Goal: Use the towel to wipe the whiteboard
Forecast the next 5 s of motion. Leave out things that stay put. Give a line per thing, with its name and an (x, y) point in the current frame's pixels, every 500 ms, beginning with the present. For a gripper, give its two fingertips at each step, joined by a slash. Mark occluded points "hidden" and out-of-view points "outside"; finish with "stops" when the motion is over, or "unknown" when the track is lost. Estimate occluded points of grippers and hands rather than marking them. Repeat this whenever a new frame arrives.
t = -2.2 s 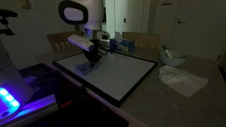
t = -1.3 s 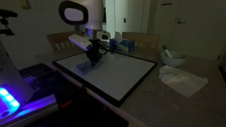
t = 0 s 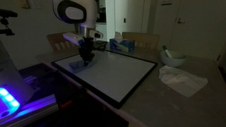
blue towel: (82, 66) (79, 66) (90, 62) (96, 61) (102, 59) (109, 57) (111, 55) (106, 55) (102, 54) (100, 54) (98, 55)
gripper: (86, 65)/(85, 64) (85, 66)/(84, 65) (94, 62)/(93, 61) (98, 60)/(97, 60) (105, 58)/(104, 58) (113, 56)/(112, 55) (116, 53)/(114, 53) (109, 54)/(108, 54) (105, 54)/(104, 53) (102, 54)/(101, 54) (101, 54)/(100, 54)

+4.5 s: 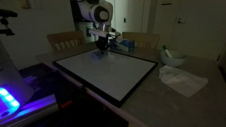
blue towel: (100, 54) (98, 55) (96, 55) (94, 55) (89, 57) (85, 58) (82, 59) (79, 60) (76, 61) (73, 63) (70, 64)
gripper: (102, 54)/(101, 54) (101, 54)/(100, 54) (99, 55)/(98, 54) (97, 55)/(96, 55) (93, 57)/(92, 56) (87, 59)/(86, 58) (85, 59)/(84, 59) (84, 59)/(83, 59) (84, 60)/(83, 59) (82, 61)/(81, 61) (77, 64)/(76, 63)

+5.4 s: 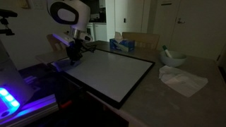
blue towel: (66, 65) (64, 63) (64, 62) (73, 59) (80, 57) (82, 56) (85, 55) (88, 54) (90, 53) (92, 52) (93, 51)
gripper: (72, 64)/(71, 64) (70, 62)/(69, 61) (69, 61)/(68, 60) (78, 58)/(77, 58) (84, 56)/(83, 55) (85, 55)/(84, 55) (89, 54)/(88, 54) (91, 54)/(90, 53) (94, 52)/(93, 52) (96, 51)/(94, 51) (97, 51)/(94, 50)

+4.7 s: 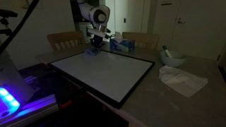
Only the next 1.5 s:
gripper: (96, 51)/(95, 51) (97, 51)/(93, 49) (100, 49)/(92, 47) (101, 44)/(92, 42)

